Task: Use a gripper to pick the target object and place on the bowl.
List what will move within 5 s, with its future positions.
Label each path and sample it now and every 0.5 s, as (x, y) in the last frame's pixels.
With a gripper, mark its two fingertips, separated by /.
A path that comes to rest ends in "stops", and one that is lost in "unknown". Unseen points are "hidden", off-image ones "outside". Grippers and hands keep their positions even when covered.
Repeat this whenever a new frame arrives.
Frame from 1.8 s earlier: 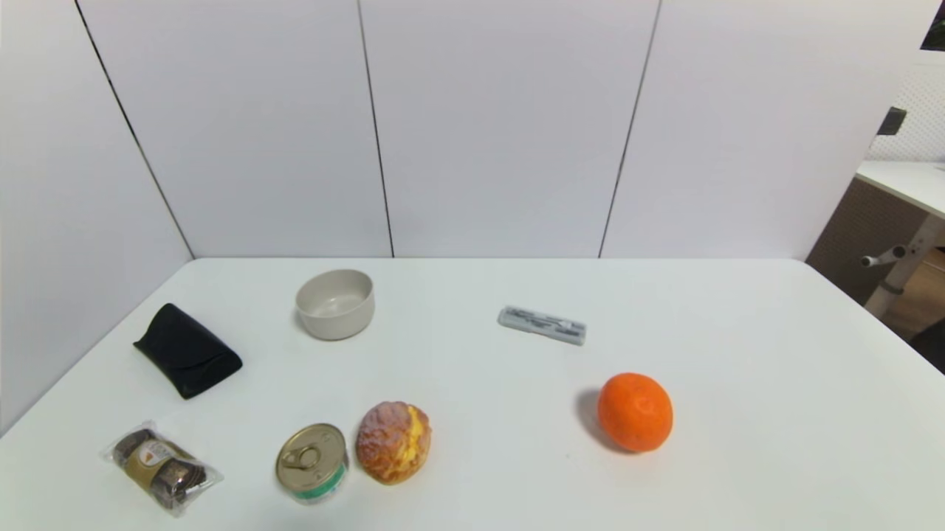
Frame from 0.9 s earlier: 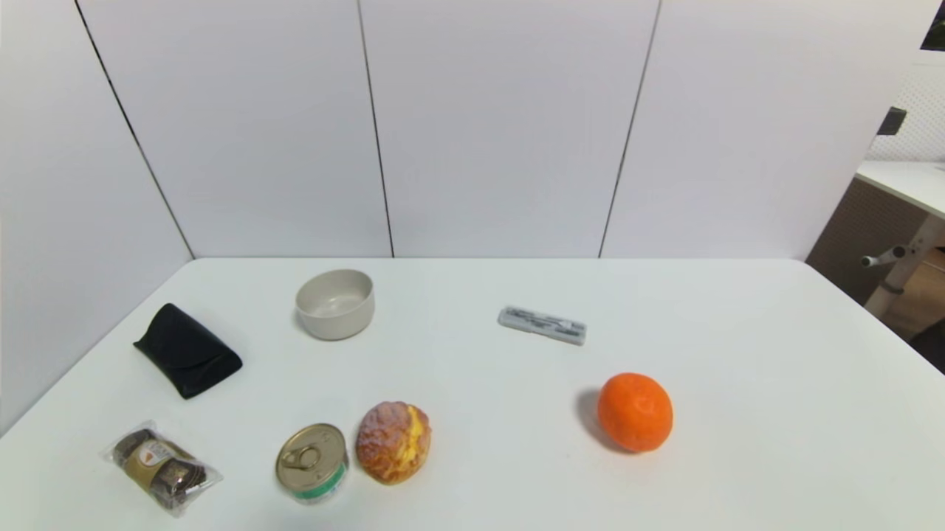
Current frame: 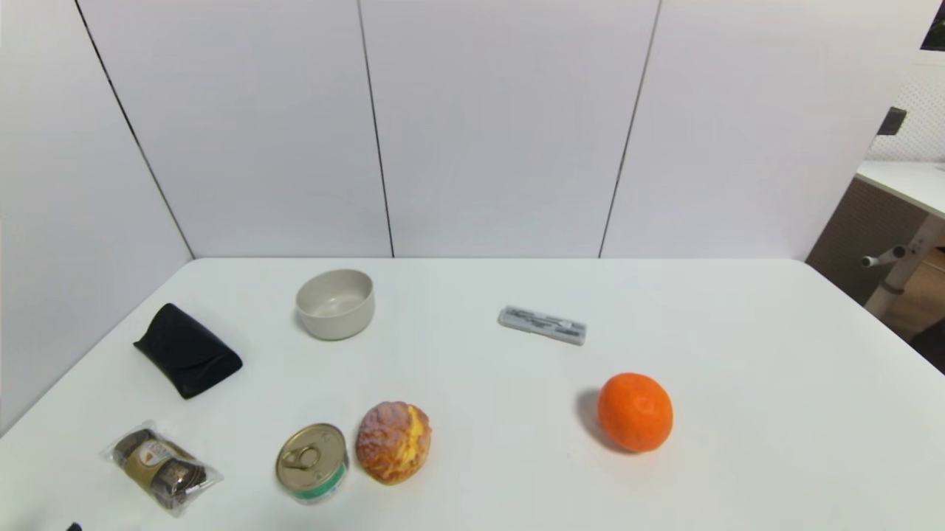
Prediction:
robot's left gripper: outside/(65, 524) (78, 205)/(183, 240) (345, 160)/(429, 196) (418, 280)/(478, 334) (380, 349)/(431, 411) (382, 370)/(432, 434) (385, 388)/(437, 453) (378, 386)/(430, 454) (386, 395)/(438, 463) (391, 403)/(441, 471) (395, 408)/(443, 474)

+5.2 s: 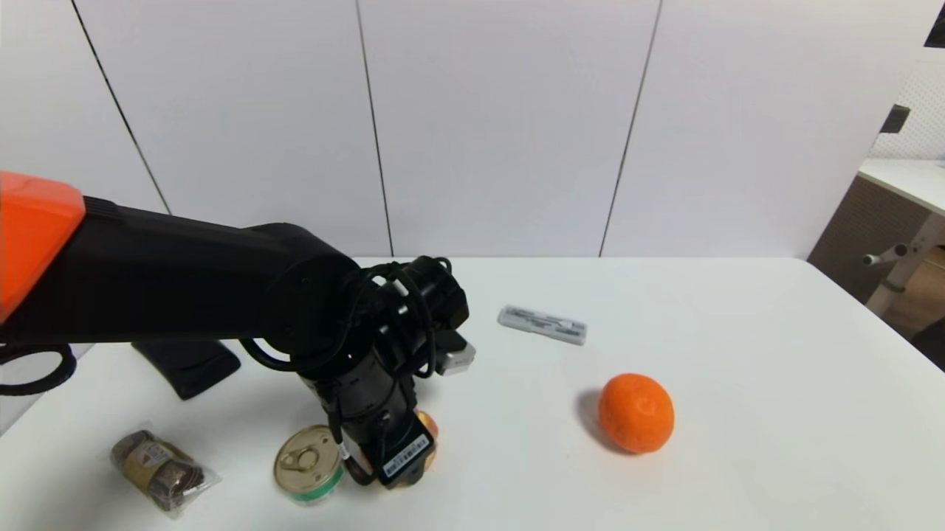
cream puff pastry: (402, 447) (409, 410) (335, 290) (313, 250) (331, 276) (331, 277) (343, 286) stops
robot's left gripper: (402, 417)/(435, 464) (414, 397)/(438, 427) (325, 251)/(355, 267) (310, 237)/(339, 248) (329, 262)/(355, 272) (319, 260)/(361, 277) (314, 248)/(365, 270) (291, 193)/(353, 217) (160, 91)/(255, 115) (14, 284)/(132, 307) outside/(87, 514)

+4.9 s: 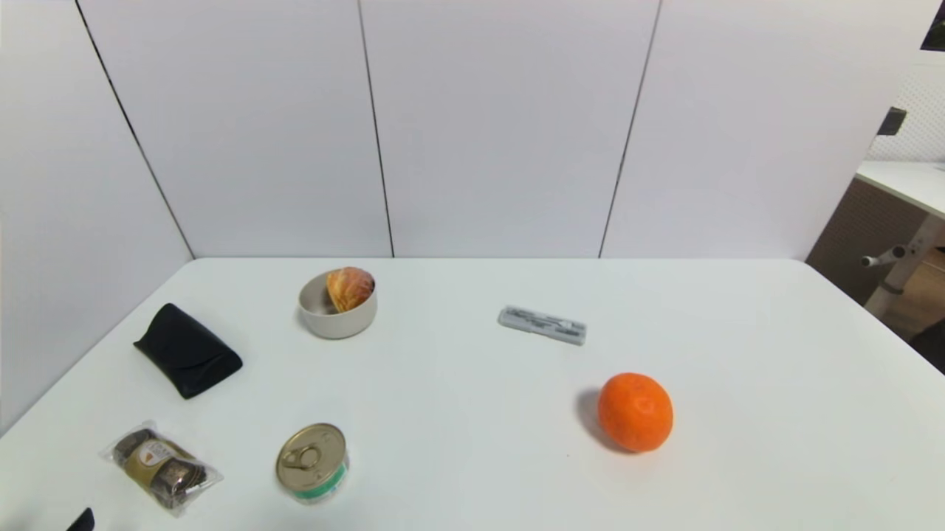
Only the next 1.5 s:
robot's left gripper: outside/(84, 502) outside outside outside

